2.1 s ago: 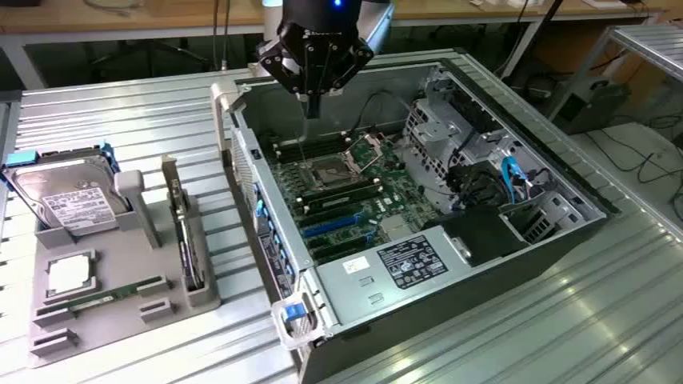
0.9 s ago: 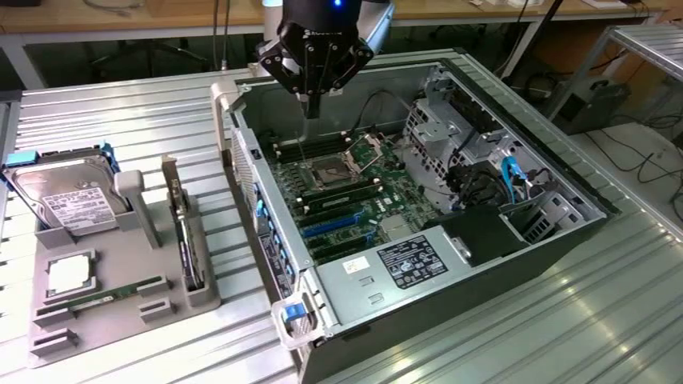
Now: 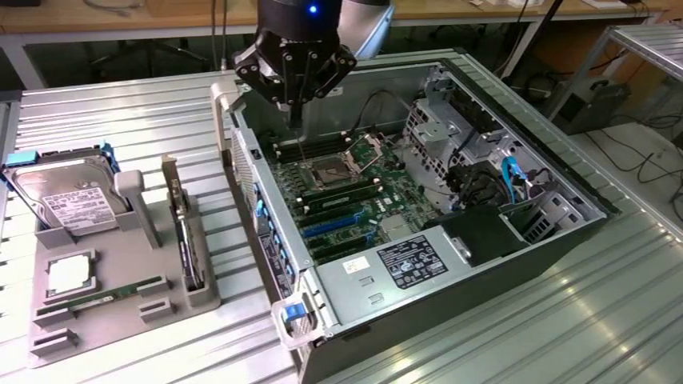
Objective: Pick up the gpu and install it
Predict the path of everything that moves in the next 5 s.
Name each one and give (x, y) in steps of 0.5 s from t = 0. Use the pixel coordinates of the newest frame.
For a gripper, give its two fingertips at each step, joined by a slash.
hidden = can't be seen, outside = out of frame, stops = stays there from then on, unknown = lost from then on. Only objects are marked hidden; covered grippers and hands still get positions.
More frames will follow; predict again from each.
gripper: (297, 123)/(297, 123) (286, 130)/(285, 130) (270, 136)/(269, 136) (253, 141)/(253, 141) (233, 148)/(232, 148) (211, 157)/(210, 157) (190, 167)/(189, 167) (172, 176)/(171, 176) stops

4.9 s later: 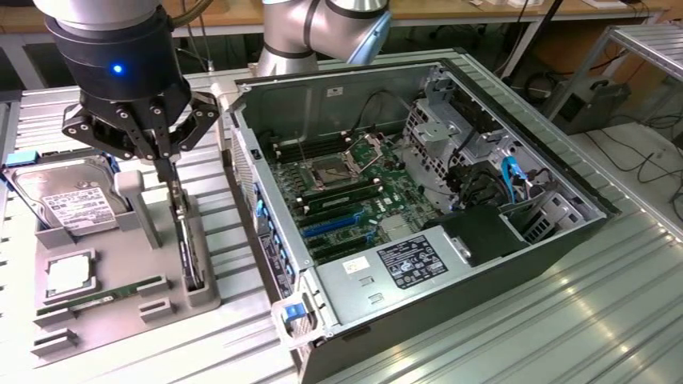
gripper: (170, 178)/(170, 178) (174, 177)/(166, 178) (186, 175)/(154, 180) (187, 178)/(155, 184) (188, 186)/(157, 192) (190, 193)/(159, 199) (190, 202)/(160, 208) (192, 208)/(162, 214) (193, 212)/(164, 218) (194, 219)/(166, 225) (196, 225)/(169, 231)

